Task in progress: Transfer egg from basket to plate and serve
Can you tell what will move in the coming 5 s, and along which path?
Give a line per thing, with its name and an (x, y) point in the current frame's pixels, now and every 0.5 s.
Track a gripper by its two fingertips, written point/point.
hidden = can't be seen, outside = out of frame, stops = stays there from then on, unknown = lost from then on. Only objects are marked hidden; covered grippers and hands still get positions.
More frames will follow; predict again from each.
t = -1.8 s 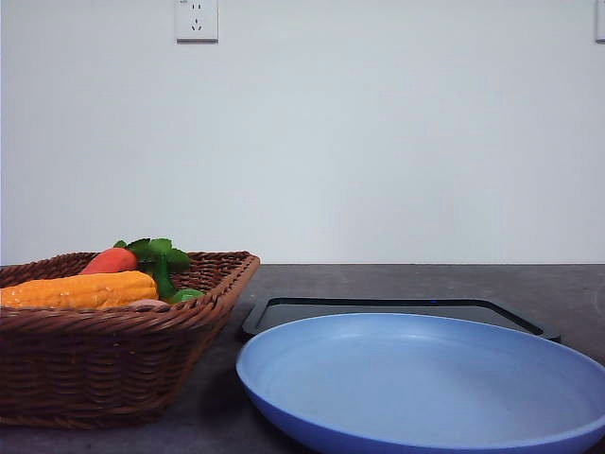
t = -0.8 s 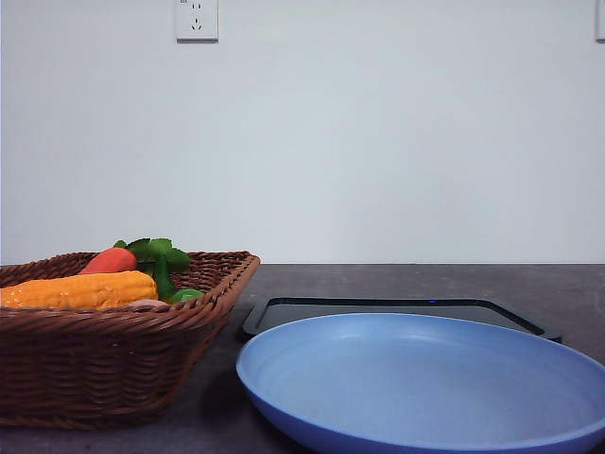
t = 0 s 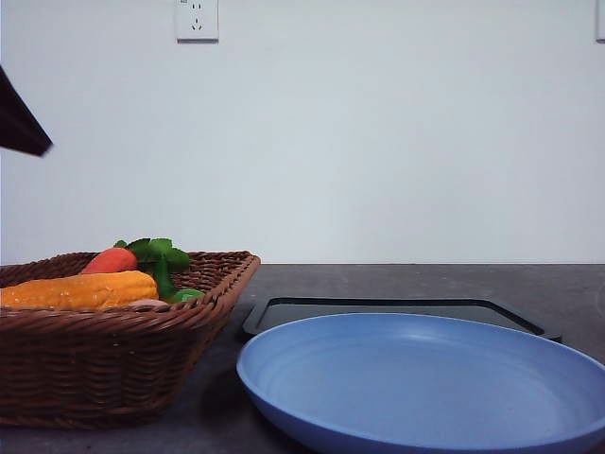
brown egg: (145, 325) (145, 325) (145, 325) (145, 325) (145, 325) (142, 325) (130, 313) (209, 205) (361, 164) (417, 259) (422, 264)
blue plate: (426, 386) (426, 386) (428, 385) (455, 371) (478, 331) (490, 295) (490, 295) (479, 288) (468, 281) (475, 292) (485, 300)
robot's left gripper: (40, 136)/(40, 136) (86, 181)/(112, 149) (87, 181)/(113, 149) (83, 188)/(120, 141) (100, 269)/(152, 224) (139, 367)/(193, 332) (150, 368)/(175, 355) (197, 226)/(218, 212) (421, 115)/(447, 94) (461, 282)/(515, 272) (418, 178)/(473, 147)
robot's right gripper: outside (601, 273)/outside (533, 380)/(558, 393) (542, 400)/(542, 400) (600, 322)/(600, 322) outside outside outside outside outside outside

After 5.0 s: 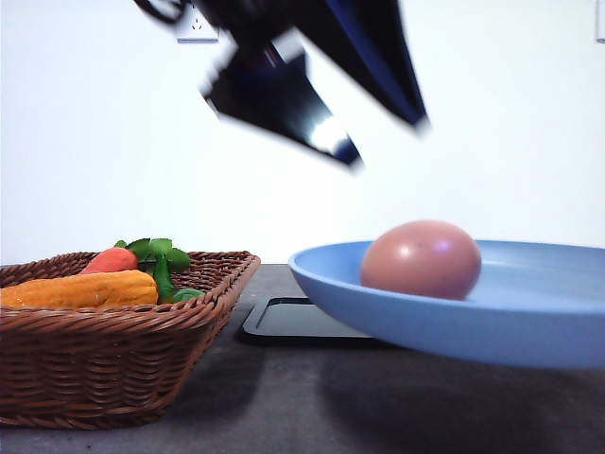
brown egg: (421, 264) (436, 271) (411, 282) (386, 293) (365, 300) (361, 300) (367, 300) (368, 300) (367, 300) stops
blue plate: (488, 301) (443, 282) (422, 291) (400, 299) (385, 305) stops
robot's left gripper: (418, 178)/(473, 147) outside outside outside outside (144, 14)/(144, 14) (46, 118)/(46, 118) outside outside outside outside
robot's right gripper: outside (549, 303)/(549, 303) (465, 302)/(465, 302) (456, 318)/(474, 330) (486, 281)/(504, 292) (524, 224)/(524, 224) (531, 198)/(531, 198) (547, 193)/(547, 193) stops

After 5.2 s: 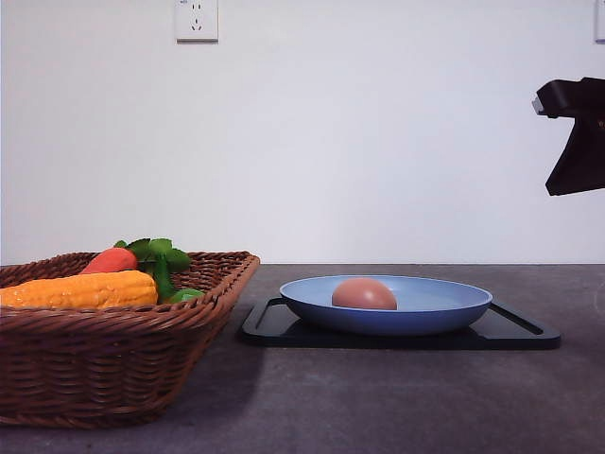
robot's right gripper: (546, 189)/(546, 189) (546, 189)/(546, 189) (546, 189)/(546, 189) outside outside outside outside stops

